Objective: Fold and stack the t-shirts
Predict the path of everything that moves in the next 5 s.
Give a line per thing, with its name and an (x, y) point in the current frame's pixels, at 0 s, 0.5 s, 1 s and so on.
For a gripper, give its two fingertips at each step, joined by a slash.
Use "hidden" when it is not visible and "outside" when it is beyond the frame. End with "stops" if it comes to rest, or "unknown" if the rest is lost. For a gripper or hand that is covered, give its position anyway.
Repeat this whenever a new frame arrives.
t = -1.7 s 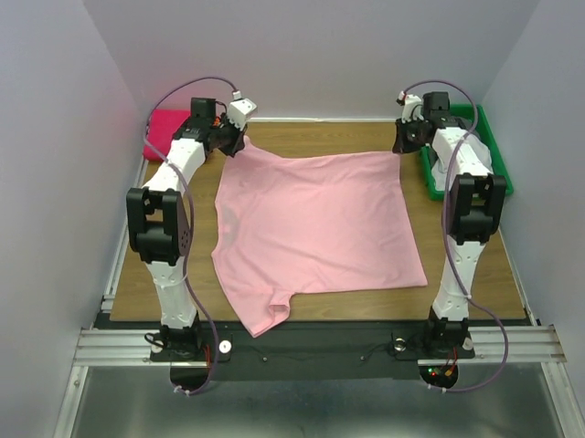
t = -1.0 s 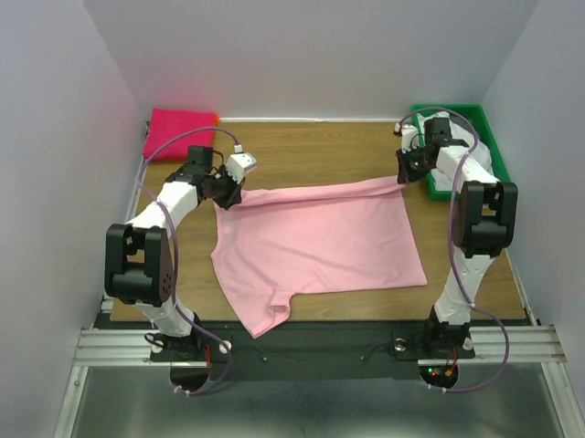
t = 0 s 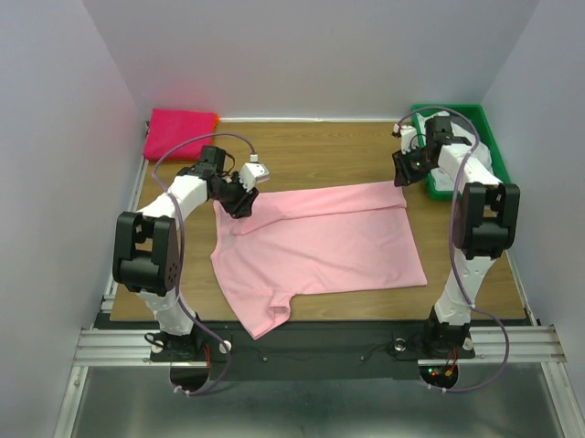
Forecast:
light pink t-shirt: (313, 246) (313, 246) (313, 246) (313, 246) (319, 251) (322, 254) (322, 254) (318, 251) (309, 231) (303, 224) (305, 216)
robot's left gripper: (246, 206)/(252, 215) (250, 219)/(250, 219) (248, 240)/(249, 249) (264, 206)/(266, 211) (281, 226)/(283, 232) (264, 214)/(267, 220) (296, 233)/(298, 239) (243, 220)/(247, 223) (228, 186)/(233, 189) (227, 197)/(234, 202) (232, 205)/(238, 208)
robot's right gripper: (396, 185)/(401, 182) (393, 193)/(399, 191) (395, 195)/(401, 192) (397, 192)/(400, 190) (397, 192)/(400, 190) (395, 192)/(399, 191) (395, 192)/(399, 190) (390, 194)/(393, 192) (376, 175)/(380, 174) (376, 187)/(382, 185) (375, 176)/(381, 173)

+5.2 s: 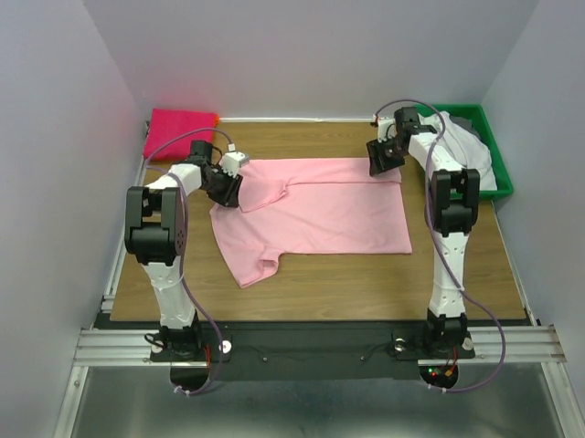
light pink t-shirt: (307, 211) (307, 211) (307, 211) (307, 211) (308, 210) (309, 213) (310, 210) (311, 205) (311, 201) stops
robot's left gripper: (232, 201)/(238, 206) (224, 214)/(230, 223) (224, 253)/(228, 264) (232, 254)/(236, 265) (236, 258)/(239, 269) (233, 267)/(233, 267) (230, 256)/(230, 256) (231, 213)/(231, 213) (233, 198)/(233, 198) (235, 194)/(235, 194) (215, 189)/(222, 197)
robot's right gripper: (371, 174)/(383, 170) (388, 194)/(400, 184) (397, 250)/(405, 241) (401, 257)/(408, 247) (406, 249)/(406, 249) (409, 248)/(409, 248) (414, 238)/(414, 238) (407, 211)/(407, 211) (406, 201)/(406, 201) (405, 198)/(405, 198) (400, 193)/(409, 184)

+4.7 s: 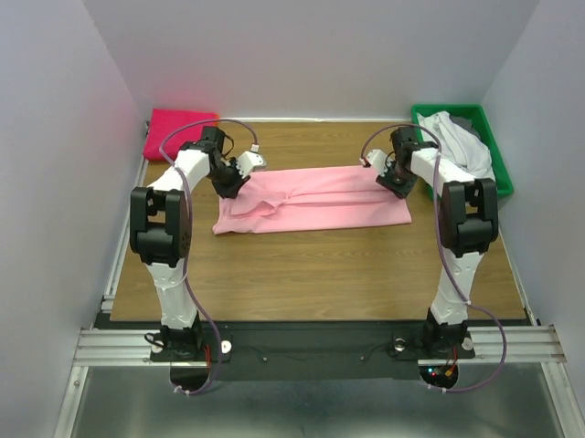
light pink t-shirt: (312, 200) (312, 200) (312, 200) (311, 210) (310, 219) stops
robot's left gripper: (235, 195)/(236, 197) (203, 197)/(211, 205) (215, 222)/(224, 229) (218, 239)/(218, 239) (211, 239)/(217, 245) (221, 237)/(226, 242) (228, 232)/(232, 236) (234, 214)/(234, 214) (236, 195)/(240, 196) (234, 202)/(237, 204) (240, 211)/(242, 211)
robot's right gripper: (403, 197)/(406, 192) (403, 195)/(412, 187) (398, 215)/(408, 211) (405, 215)/(405, 215) (396, 213)/(404, 209) (312, 208)/(317, 204) (282, 229)/(287, 225) (283, 224)/(288, 220) (296, 209)/(301, 207) (276, 214)/(278, 213) (269, 217)/(270, 216)

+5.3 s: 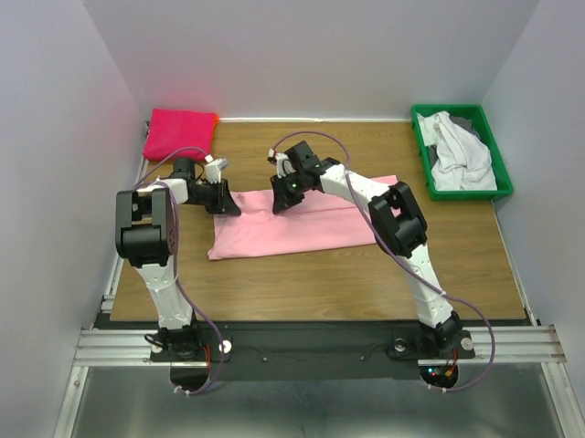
light pink t-shirt: (310, 219) (310, 219) (310, 219) (310, 219) (310, 218) (307, 215) (300, 227) (301, 234) (297, 233) stops
robot's left gripper: (240, 212)/(241, 212) (244, 207)/(245, 207) (242, 200)/(242, 200) (229, 190)/(233, 190) (251, 216)/(251, 216) (247, 196)/(247, 196) (259, 152)/(259, 153) (262, 185)/(262, 185) (282, 180)/(282, 180) (277, 169)/(279, 170) (279, 205)/(279, 205)
robot's right gripper: (273, 213)/(275, 212) (275, 212)/(276, 212) (275, 213)/(276, 212) (285, 200)/(293, 197) (358, 200)/(367, 197) (365, 216)/(372, 213) (341, 246)/(346, 241) (340, 253)/(343, 250) (326, 266)/(329, 264) (323, 195)/(328, 194) (319, 205)/(324, 205)

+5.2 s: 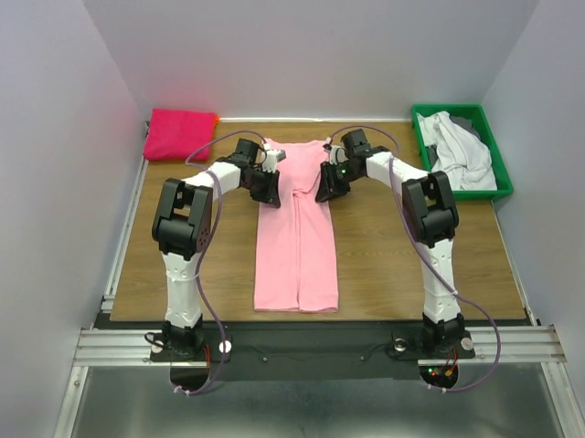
light pink t-shirt: (296, 227) (286, 196) (295, 192) (295, 192) (295, 192) (295, 192) (295, 192) (295, 192) (295, 192) (295, 192) (296, 204)
robot's left gripper: (280, 205)/(280, 205) (273, 177)/(274, 177) (274, 174)/(276, 174) (244, 125)/(264, 138) (240, 164)/(257, 189) (266, 251)/(267, 267) (268, 255)/(268, 270) (270, 265)/(269, 276) (274, 261)/(274, 261) (271, 265)/(271, 265) (272, 276)/(272, 276)
robot's right gripper: (318, 200)/(322, 200) (314, 175)/(319, 175) (314, 166)/(324, 166) (326, 148)/(346, 138) (343, 206)/(354, 178) (337, 269)/(336, 255) (335, 270)/(332, 258) (332, 262)/(331, 260) (333, 257)/(333, 257) (336, 257)/(336, 257) (338, 268)/(338, 268)

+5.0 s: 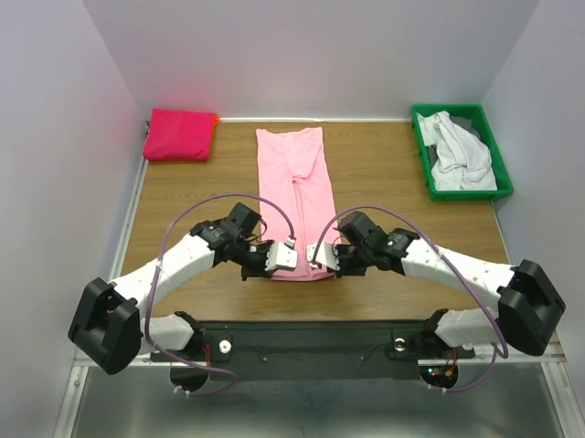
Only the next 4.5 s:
light pink t-shirt: (296, 204) (296, 192) (295, 183) (295, 176) stops
robot's left gripper: (272, 276)/(272, 276) (270, 230)/(270, 230) (267, 189)/(267, 189) (265, 181)/(265, 182) (251, 158)/(254, 168) (266, 212)/(268, 222) (270, 217)/(271, 228) (270, 222)/(270, 222) (270, 222)/(270, 222) (269, 216)/(269, 216)
robot's right gripper: (338, 268)/(338, 268) (335, 227)/(335, 227) (327, 188)/(327, 188) (324, 178)/(324, 176) (335, 170)/(337, 155) (329, 210)/(330, 205) (330, 222)/(330, 215) (333, 225)/(334, 217) (332, 225)/(332, 219) (333, 216)/(333, 216)

